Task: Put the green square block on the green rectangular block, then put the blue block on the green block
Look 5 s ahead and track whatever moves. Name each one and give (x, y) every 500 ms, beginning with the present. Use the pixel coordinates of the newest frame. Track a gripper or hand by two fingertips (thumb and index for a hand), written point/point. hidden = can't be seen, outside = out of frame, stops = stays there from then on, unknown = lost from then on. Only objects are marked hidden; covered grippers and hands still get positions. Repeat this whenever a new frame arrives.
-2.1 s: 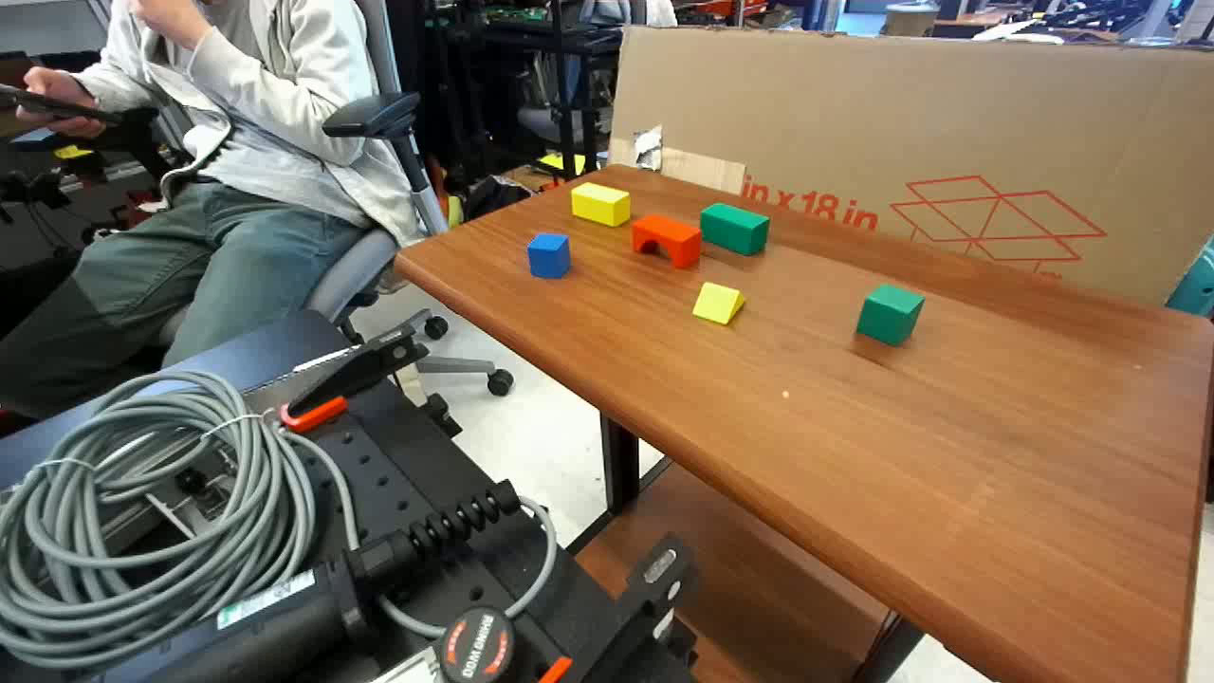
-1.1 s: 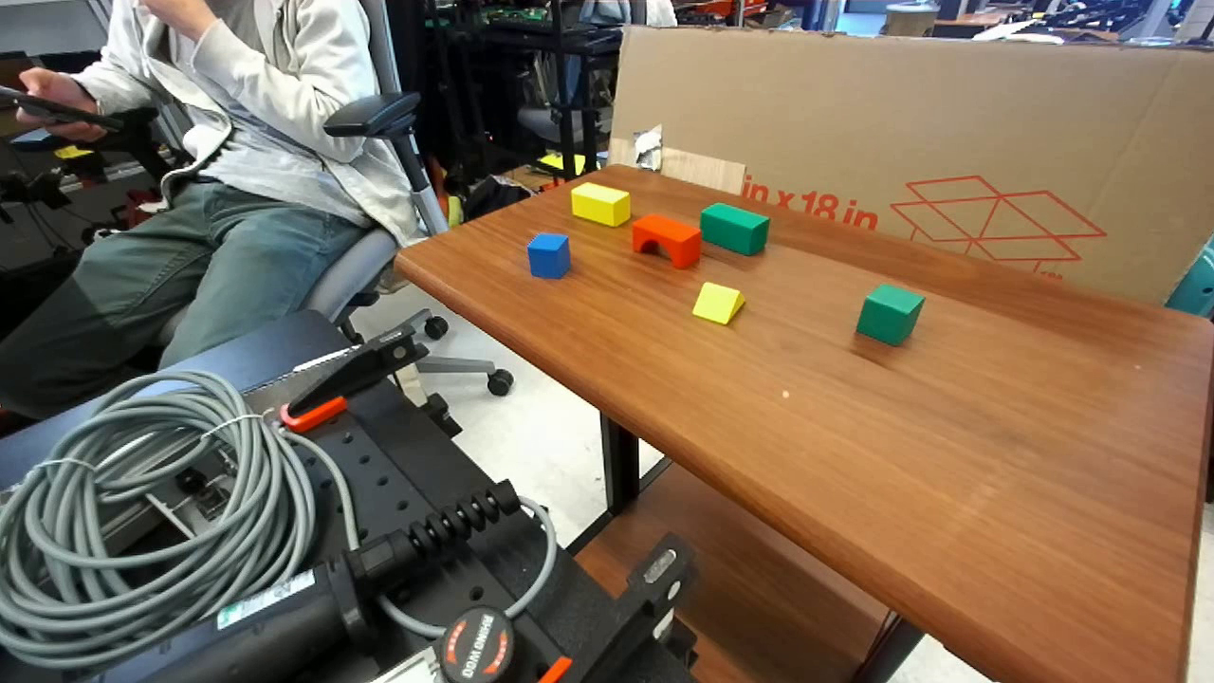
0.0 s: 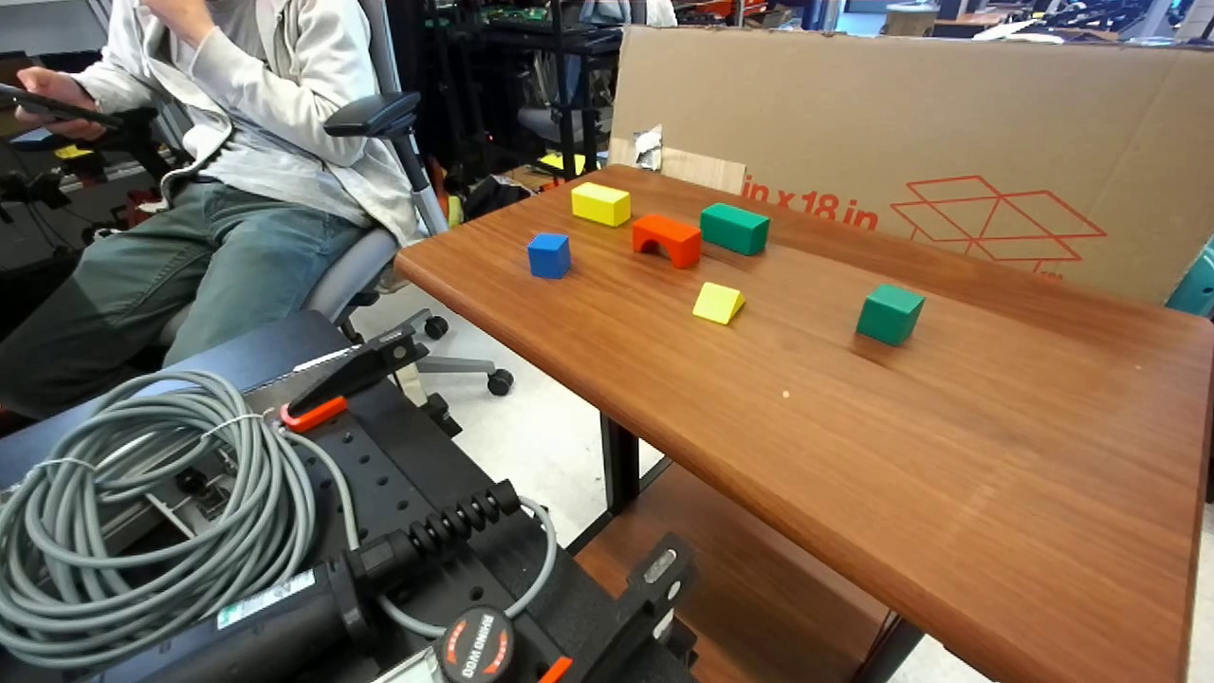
green cube block: (890, 315) (890, 315) (890, 315) (890, 315) (890, 315) (878, 298) (842, 247) (802, 199) (758, 153) (735, 141) (735, 168)
gripper: outside (959, 109)/(779, 95) (928, 257)/(787, 218) (931, 299)/(803, 257) (938, 321)/(819, 280) (915, 346)/(826, 311) (866, 297)/(830, 282) (825, 182)/(794, 170) (768, 136)/(740, 127) (756, 153)/(728, 146) (764, 178)/(735, 173)

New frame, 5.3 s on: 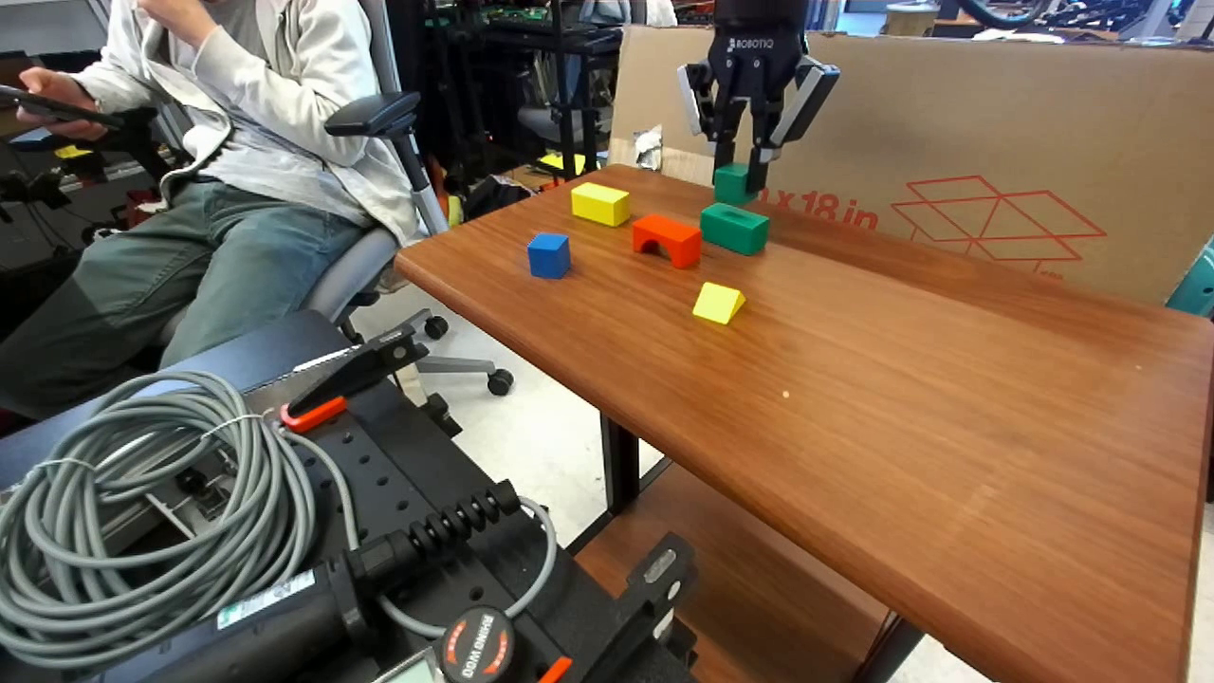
human hand on the left: (23, 76)/(17, 114) (24, 79)/(17, 114) (32, 87)/(17, 114) (32, 89)/(19, 114) (32, 89)/(19, 114) (39, 86)/(34, 114) (49, 76)/(53, 106) (58, 71)/(68, 104) stops
gripper: (753, 192)/(724, 187) (752, 197)/(723, 192) (752, 210)/(719, 203) (788, 202)/(708, 187) (827, 95)/(715, 89) (718, 37)/(598, 38) (608, 71)/(494, 71) (566, 131)/(462, 126) (569, 184)/(476, 174) (574, 231)/(484, 219) (582, 250)/(493, 240)

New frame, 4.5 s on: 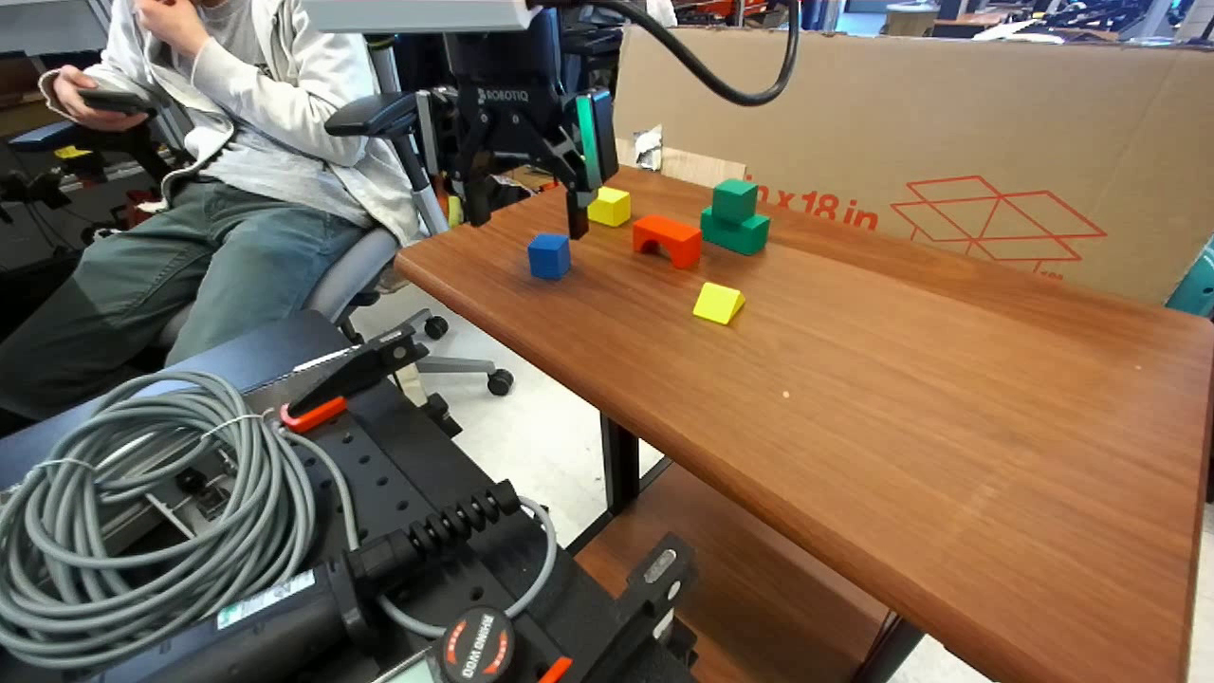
blue cube block: (548, 256) (548, 256) (548, 256) (549, 255) (575, 228) (650, 161) (702, 124) (726, 132) (730, 149) (730, 162) (734, 167)
human hand on the left: (61, 70)/(70, 104) (63, 70)/(70, 104) (63, 70)/(70, 104) (61, 70)/(70, 104) (63, 72)/(70, 104) (62, 72)/(70, 105) (58, 74)/(67, 107) (44, 69)/(49, 108) (35, 67)/(32, 110) (30, 68)/(16, 113) (21, 91)/(6, 114)
gripper: (575, 233)/(485, 222) (582, 250)/(494, 240) (591, 253)/(506, 243) (570, 274)/(520, 266) (580, 246)/(550, 242) (659, 172)/(627, 165) (709, 122)/(680, 116) (732, 145)/(705, 137) (730, 162)/(703, 155) (734, 173)/(708, 166) (738, 177)/(710, 170)

